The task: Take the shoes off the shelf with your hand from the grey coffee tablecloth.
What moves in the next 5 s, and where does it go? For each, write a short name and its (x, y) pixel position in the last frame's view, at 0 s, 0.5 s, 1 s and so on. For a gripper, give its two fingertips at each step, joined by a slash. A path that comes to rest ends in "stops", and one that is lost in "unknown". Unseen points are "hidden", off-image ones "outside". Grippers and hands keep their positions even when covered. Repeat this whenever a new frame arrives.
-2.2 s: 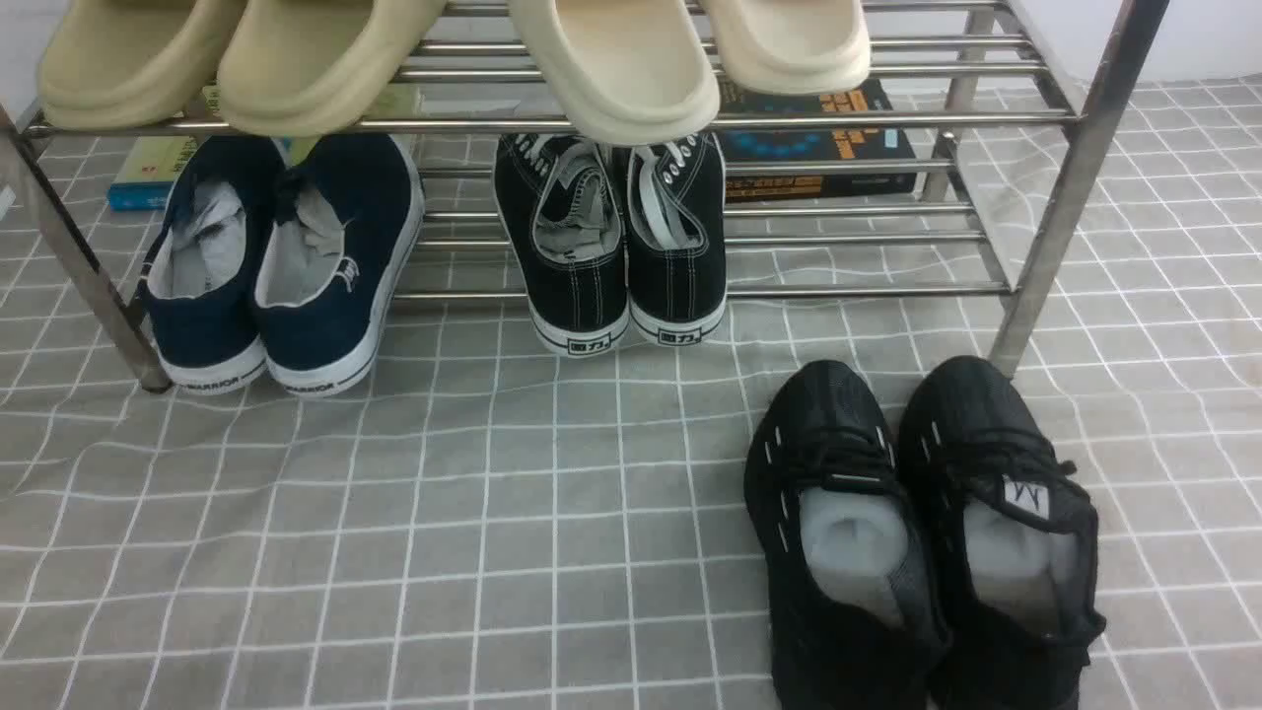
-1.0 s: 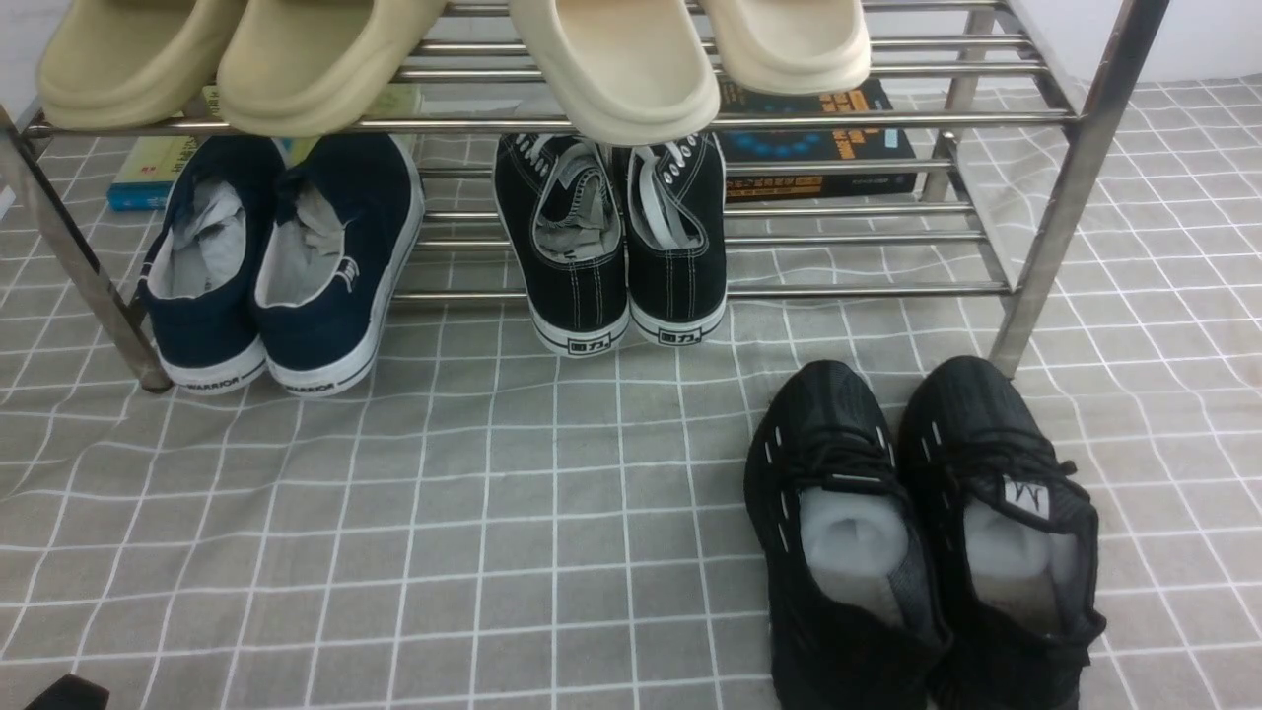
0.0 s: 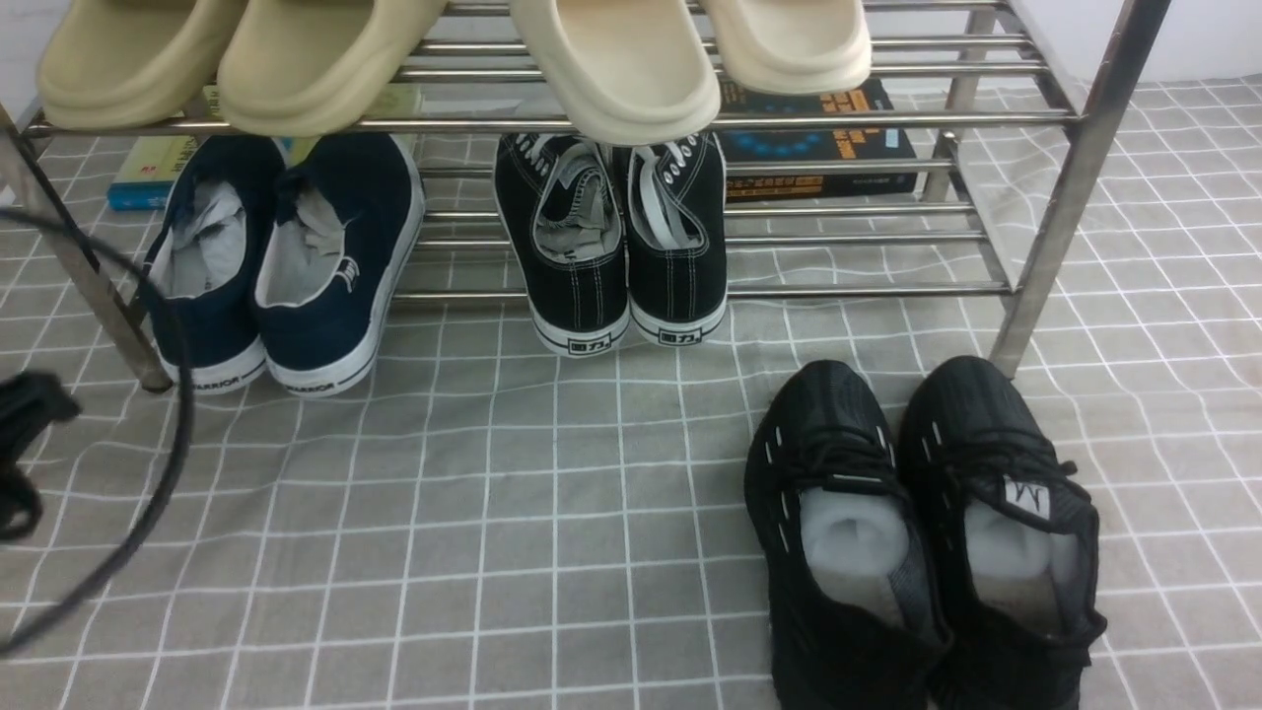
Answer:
navy canvas slip-on shoe: (213, 256) (213, 256) (213, 256) (219, 266) (163, 351) (131, 469) (117, 549) stops
navy canvas slip-on shoe: (337, 258) (337, 258) (337, 258) (337, 258) (337, 258) (337, 258) (337, 258) (337, 258) (337, 258) (339, 263) (270, 342)
robot's left gripper: outside/(11, 488) (41, 324)/(141, 278) (107, 324)/(197, 284) (157, 336)/(195, 320) (12, 370)/(20, 367) (29, 547)/(37, 543) (5, 633)/(15, 629) outside/(1, 549) (156, 274)/(239, 242) (238, 333)/(291, 311) (174, 386)/(180, 384)

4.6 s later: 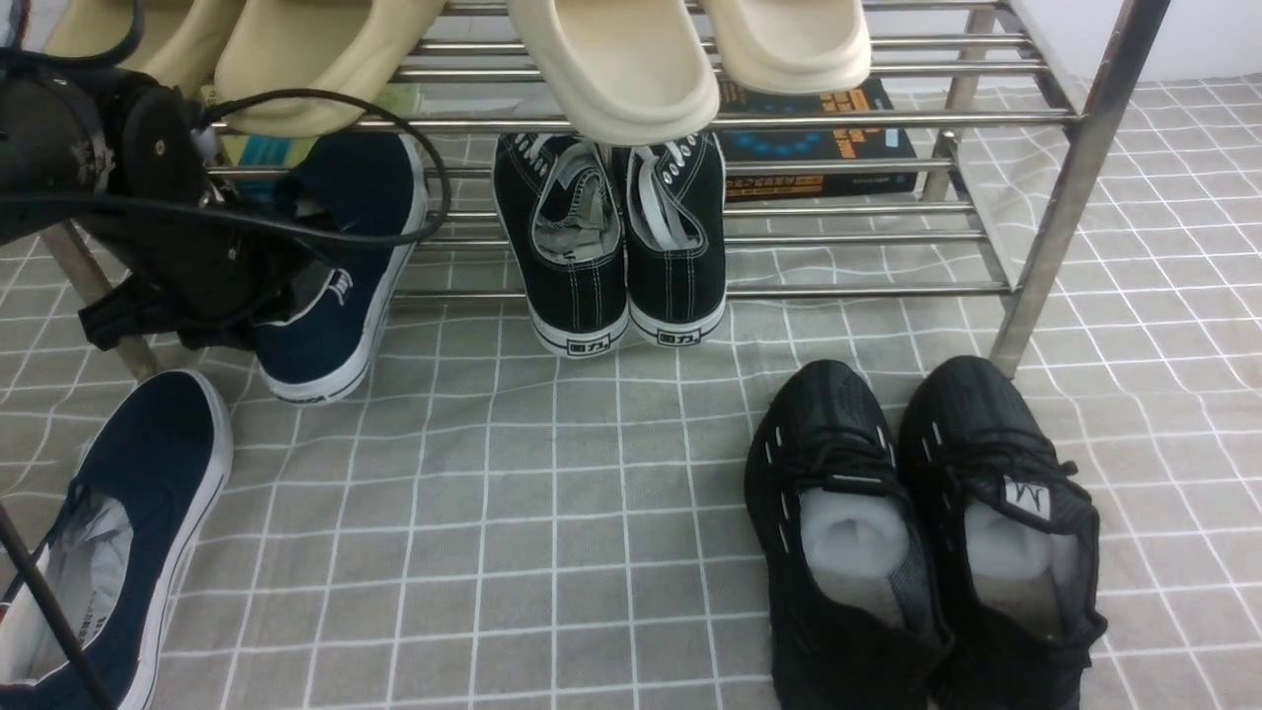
navy canvas slip-on shoe: (339, 264) (252, 361) (266, 426) (272, 488) (266, 544) stops
robot's left gripper: (251, 334)/(282, 321) (151, 406)/(157, 404) (189, 557)/(195, 554) (170, 611)/(177, 609) (132, 610)/(177, 594) (74, 602)/(79, 601) (115, 627)/(115, 627) (99, 633)/(102, 633) outside stops

